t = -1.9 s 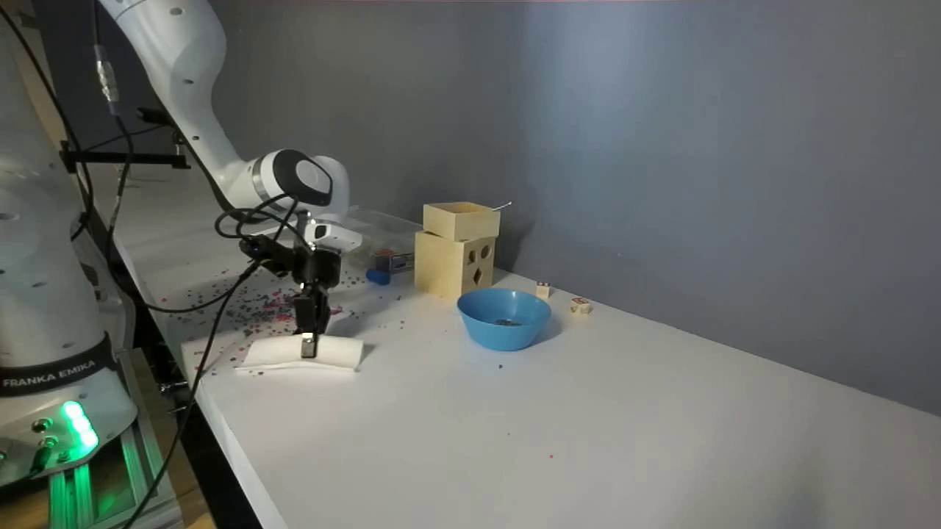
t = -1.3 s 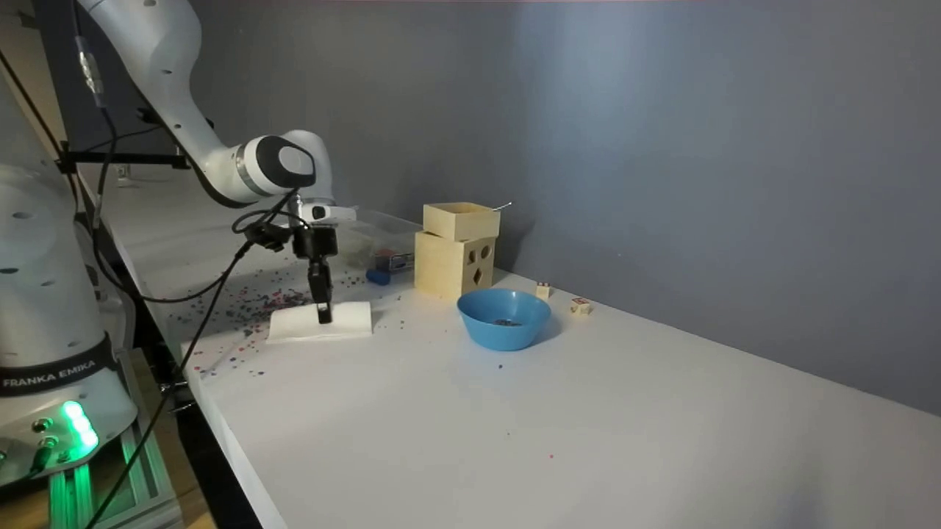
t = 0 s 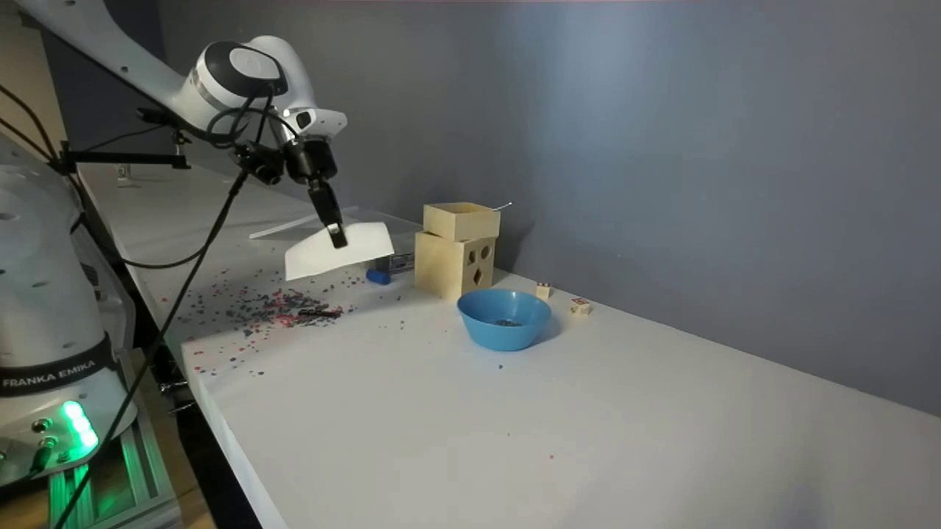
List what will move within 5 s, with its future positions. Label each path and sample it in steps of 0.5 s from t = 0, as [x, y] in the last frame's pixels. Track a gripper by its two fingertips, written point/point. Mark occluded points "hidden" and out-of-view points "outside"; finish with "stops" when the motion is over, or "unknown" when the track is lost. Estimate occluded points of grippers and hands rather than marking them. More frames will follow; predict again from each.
white paper towel: [338, 250] [333, 242] [332, 244] [332, 244] [332, 244] [332, 245] [327, 245] [308, 238] [297, 231] [271, 231] [252, 226]
gripper: [343, 245]/[343, 245] [337, 239]/[337, 239] [337, 239]/[337, 240] [337, 239]/[337, 240] [337, 239]/[337, 240] [337, 239]/[337, 240] [333, 242]/[333, 242] [311, 232]/[311, 232] [303, 227]/[303, 226] [282, 228]/[281, 228] [256, 220]/[256, 220]

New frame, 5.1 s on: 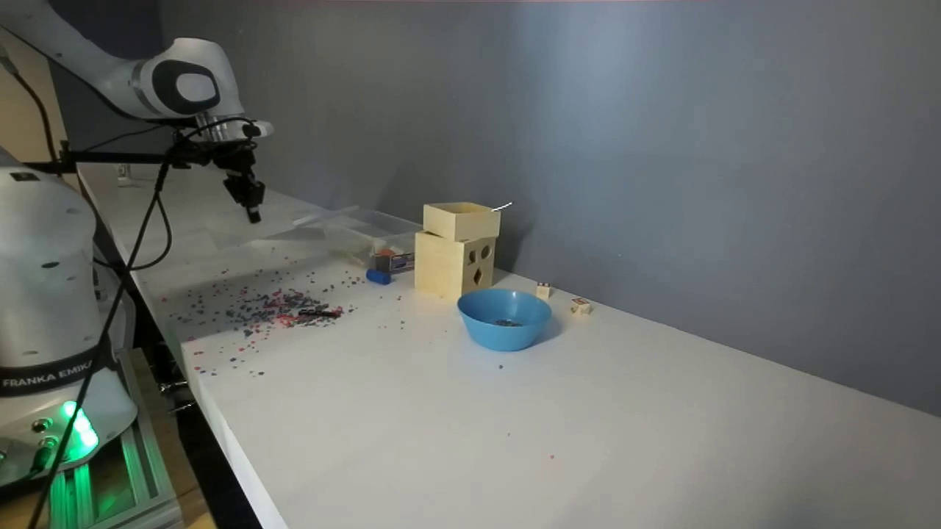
white paper towel: [250, 225] [271, 225] [284, 226] [287, 226] [290, 226] [256, 231] [240, 224] [261, 189] [270, 189] [251, 198] [240, 209]
gripper: [257, 220]/[257, 220] [276, 218]/[275, 218] [303, 228]/[303, 228] [303, 230]/[302, 230] [296, 222]/[295, 222] [266, 226]/[266, 226] [235, 234]/[235, 234] [277, 175]/[277, 175] [276, 186]/[276, 186] [261, 191]/[261, 191] [245, 206]/[245, 206]

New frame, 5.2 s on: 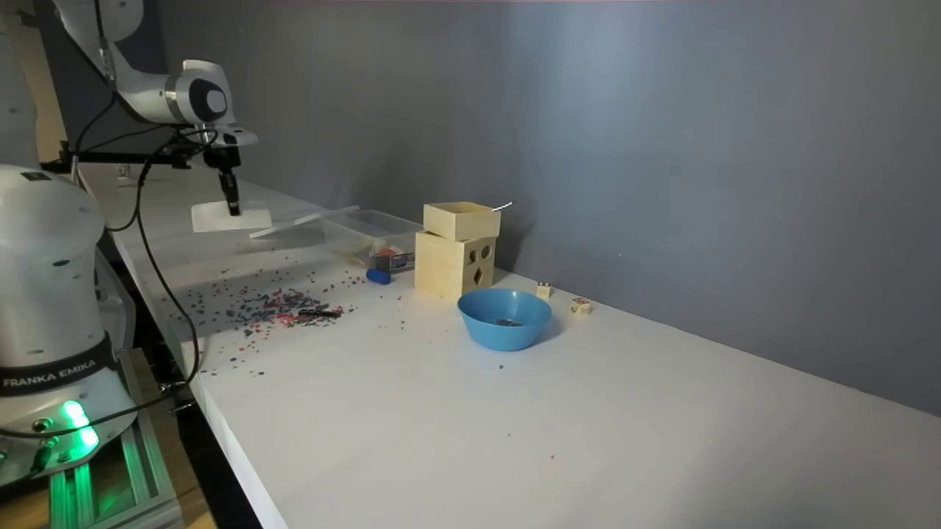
white paper towel: [231, 216] [226, 228] [225, 232] [230, 252] [239, 266] [254, 272] [271, 281] [281, 285] [290, 289] [297, 291] [290, 274]
gripper: [237, 213]/[237, 213] [233, 224]/[233, 223] [231, 229]/[231, 229] [236, 254]/[236, 254] [242, 266]/[242, 266] [260, 275]/[260, 275] [277, 281]/[277, 281] [290, 287]/[290, 287] [306, 293]/[306, 293] [303, 295]/[303, 295] [296, 270]/[296, 269]

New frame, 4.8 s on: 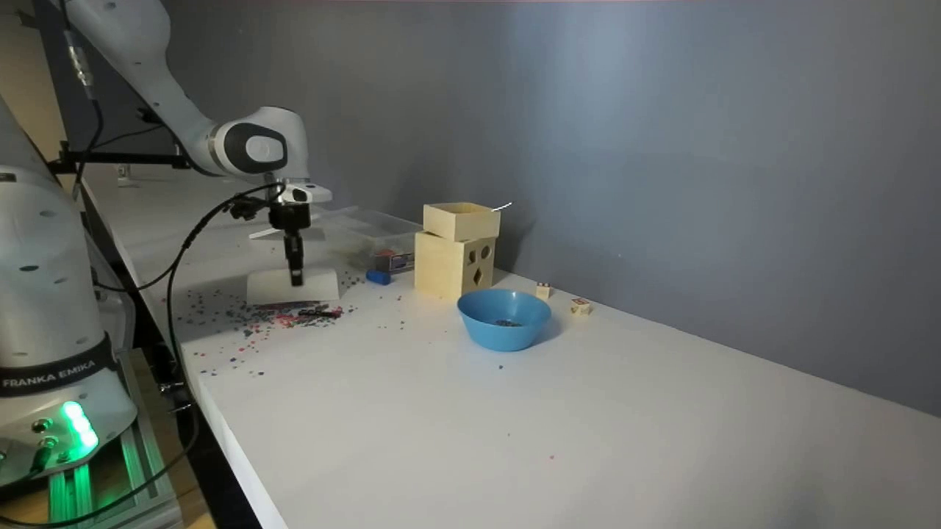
white paper towel: [293, 287] [284, 255] [286, 253] [293, 251] [301, 246] [309, 242] [318, 250] [327, 258] [328, 266] [318, 275] [306, 283]
gripper: [299, 283]/[299, 283] [291, 249]/[291, 249] [288, 249]/[288, 248] [294, 249]/[294, 248] [305, 231]/[306, 231] [312, 241]/[312, 240] [323, 250]/[323, 250] [332, 267]/[332, 266] [328, 271]/[328, 271] [319, 279]/[319, 279] [303, 287]/[303, 287]

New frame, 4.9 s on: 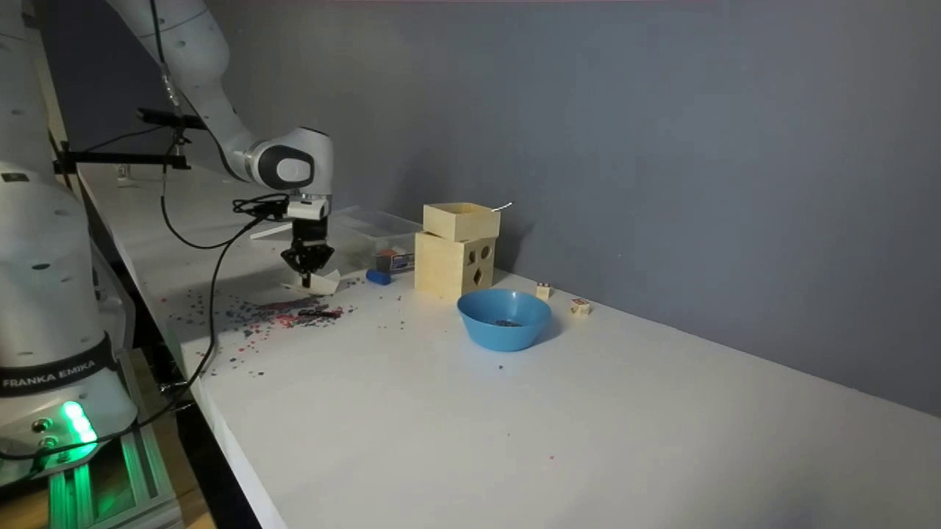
white paper towel: [310, 281] [294, 288] [305, 282] [329, 268] [345, 256] [346, 261] [360, 253] [364, 258] [361, 272] [351, 282] [335, 289]
gripper: [309, 285]/[309, 285] [288, 292]/[289, 292] [298, 295]/[299, 295] [324, 259]/[324, 258] [342, 244]/[342, 244] [339, 255]/[340, 254] [355, 244]/[356, 244] [357, 252]/[357, 251] [357, 266]/[357, 266] [358, 280]/[358, 279] [348, 284]/[348, 283]

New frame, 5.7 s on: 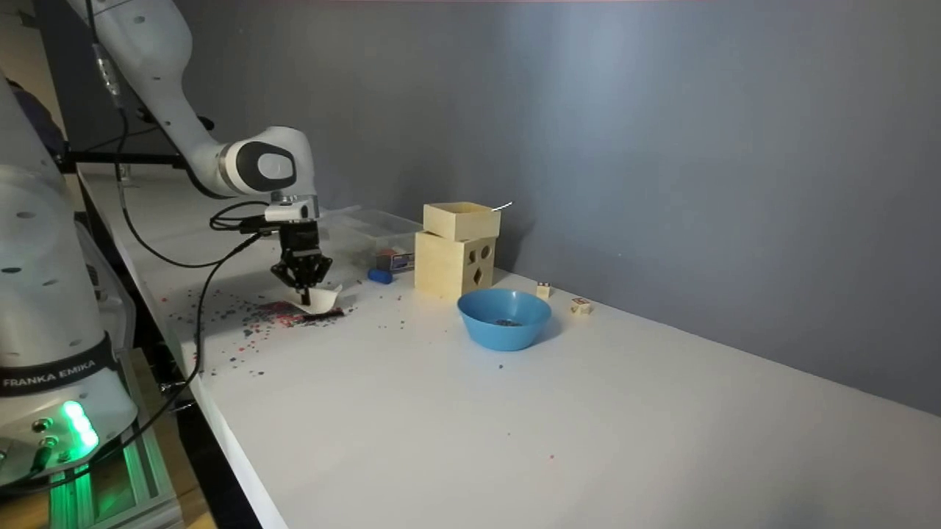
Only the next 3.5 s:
white paper towel: [315, 298] [344, 289] [360, 240] [355, 209] [346, 262] [342, 307] [345, 324] [347, 341]
gripper: [309, 303]/[310, 303] [341, 283]/[341, 283] [353, 234]/[354, 234] [347, 198]/[348, 198] [350, 250]/[351, 250] [346, 313]/[358, 313] [351, 252]/[387, 244] [339, 244]/[381, 233]

